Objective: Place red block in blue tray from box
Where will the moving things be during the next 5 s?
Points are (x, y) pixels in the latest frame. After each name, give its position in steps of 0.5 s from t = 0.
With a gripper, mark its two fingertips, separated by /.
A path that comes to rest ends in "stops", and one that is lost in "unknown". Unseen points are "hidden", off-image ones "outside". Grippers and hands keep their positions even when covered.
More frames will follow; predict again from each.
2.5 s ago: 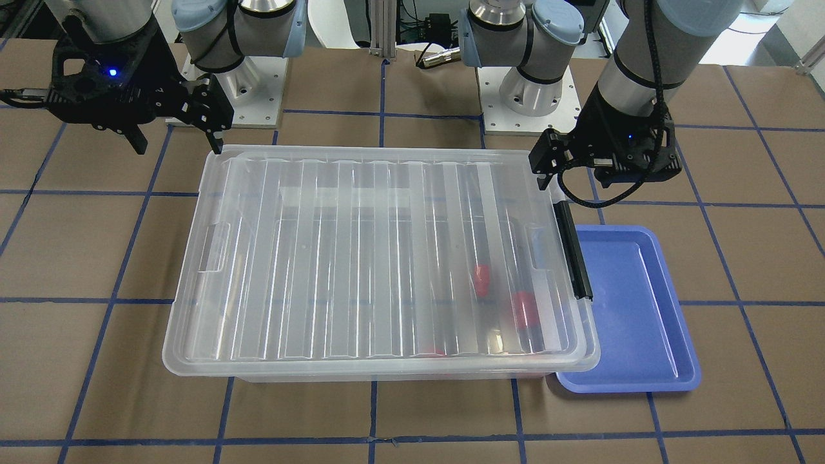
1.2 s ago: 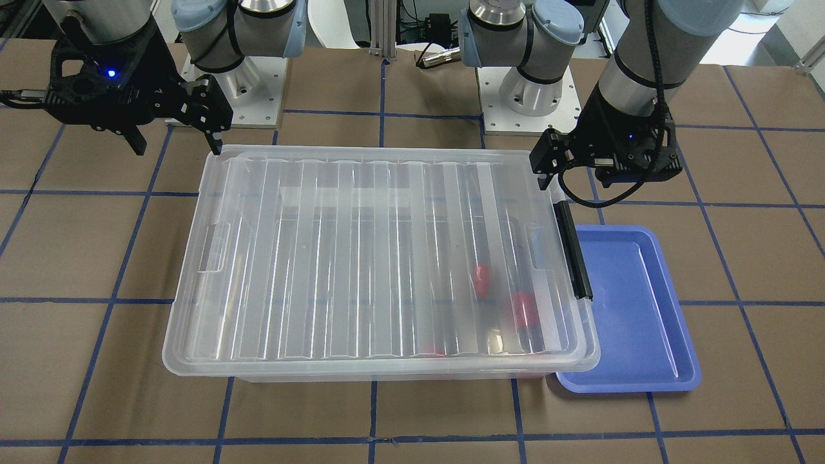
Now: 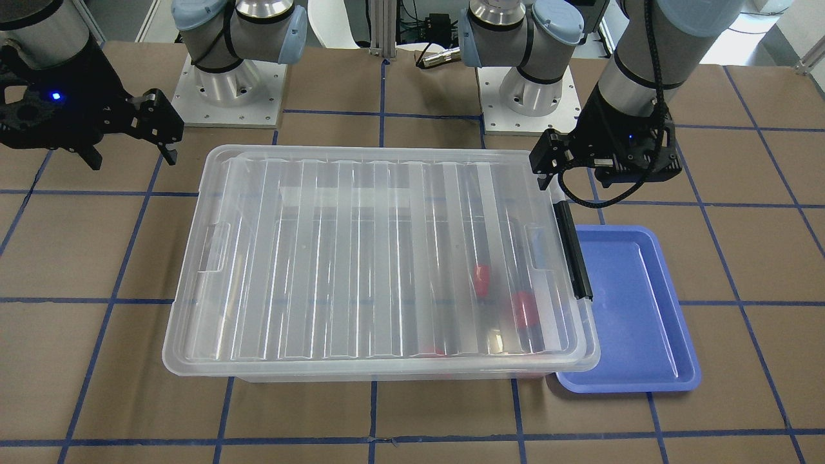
clear plastic box lid: (378, 258) (378, 258) (378, 258) (378, 258) (378, 258) (362, 258) (343, 258) (320, 258) (292, 257) (272, 256) (256, 254)
robot's left gripper: (600, 184)/(543, 186) (600, 184)/(543, 186) (600, 184)/(543, 187) (600, 186)/(543, 188) (598, 189)/(542, 190) (596, 196)/(540, 198) (596, 197)/(541, 199) (595, 199)/(540, 201) (592, 200)/(537, 202) (568, 207)/(537, 208) (547, 210)/(520, 211)
robot's right gripper: (174, 165)/(105, 169) (185, 207)/(124, 210) (196, 231)/(138, 235) (200, 234)/(142, 239) (202, 239)/(145, 244) (199, 242)/(142, 249) (178, 244)/(119, 251) (150, 244)/(91, 251) (121, 242)/(61, 249) (97, 239)/(36, 245) (70, 235)/(10, 239)

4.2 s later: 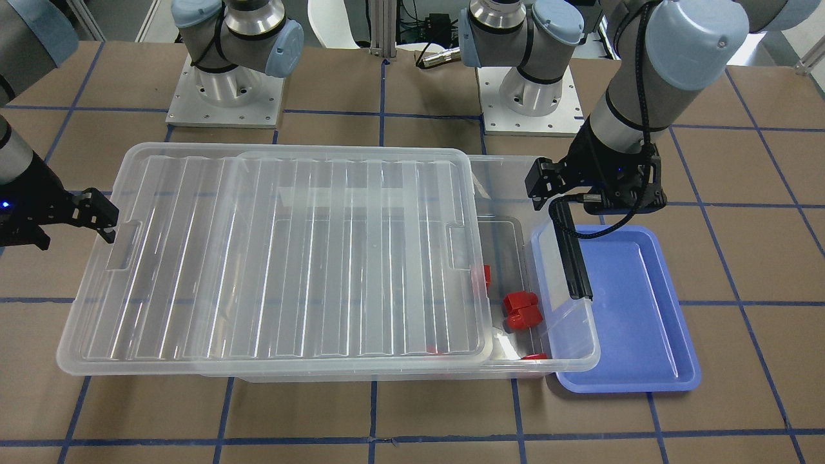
clear plastic box lid: (282, 256) (267, 255) (251, 254) (235, 253) stops
red block: (481, 280) (481, 280) (481, 280) (481, 280) (481, 280) (481, 280) (481, 280) (480, 280) (480, 281) (486, 279) (534, 267)
robot's left gripper: (587, 202)/(536, 204) (562, 207)/(534, 209) (538, 214)/(512, 215) (522, 231)/(496, 232) (506, 247)/(481, 248) (500, 263)/(476, 263) (497, 269)/(472, 269) (497, 269)/(468, 269) (495, 271)/(467, 271) (486, 272)/(470, 272) (501, 263)/(484, 264)
robot's right gripper: (114, 242)/(54, 248) (89, 238)/(29, 244) (68, 234)/(8, 238) (60, 230)/outside (34, 166)/outside (24, 117)/outside (109, 131)/(36, 130) (202, 162)/(132, 160) (212, 166)/(143, 164) stops

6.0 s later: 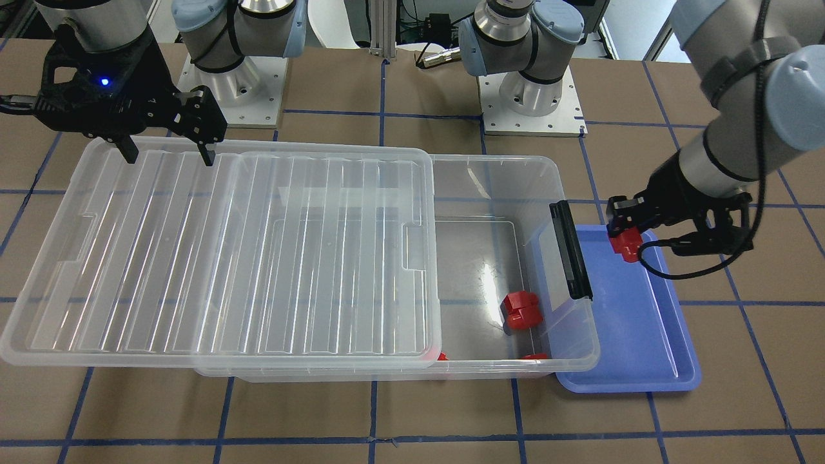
clear plastic box lid: (235, 253) (235, 253) (235, 253) (235, 253) (235, 253) (235, 253) (235, 253) (244, 254) (255, 257) (283, 258) (338, 259)
red block: (627, 242) (638, 259) (649, 276) (641, 287) (629, 297) (620, 304) stops
robot's left gripper: (625, 230)/(606, 231) (666, 245)/(648, 245) (652, 271)/(635, 270) (636, 286)/(620, 285) (632, 290)/(615, 290) (655, 284)/(612, 282) (677, 245)/(626, 242) (650, 193)/(591, 189) (602, 167)/(542, 165) stops
robot's right gripper: (210, 165)/(140, 163) (210, 166)/(140, 163) (210, 166)/(140, 164) (204, 168)/(133, 166) (84, 170)/(6, 174) (8, 180)/outside (43, 210)/outside (58, 216)/(3, 219) (85, 225)/(31, 227) (127, 236)/(72, 237) (176, 245)/(122, 243)

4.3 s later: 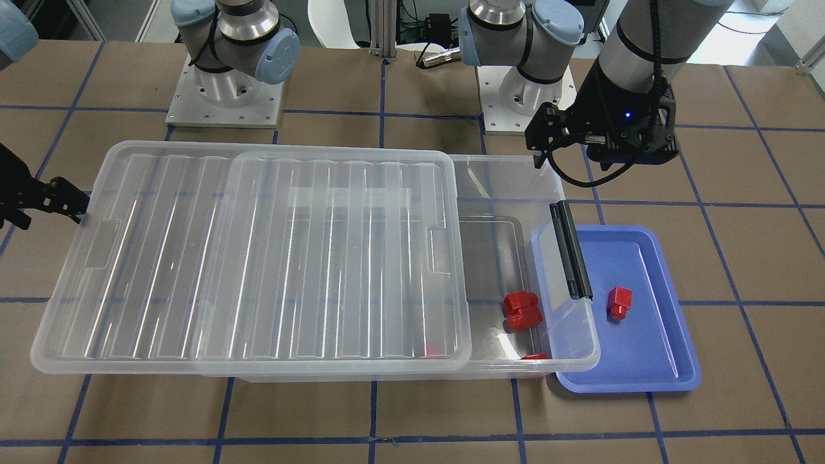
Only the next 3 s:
clear plastic box lid: (262, 258) (316, 259) (359, 259) (381, 260) (388, 260) stops
robot's left gripper: (596, 165)/(536, 163) (597, 165)/(537, 163) (598, 155)/(538, 153) (599, 148)/(539, 146) (599, 149)/(539, 147) (596, 158)/(537, 156) (595, 158)/(536, 156)
robot's right gripper: (109, 232)/(54, 233) (159, 243)/(104, 242) (193, 245)/(139, 244) (201, 248)/(145, 248) (177, 233)/(114, 232) (171, 161)/(104, 160) (210, 146)/(141, 145)

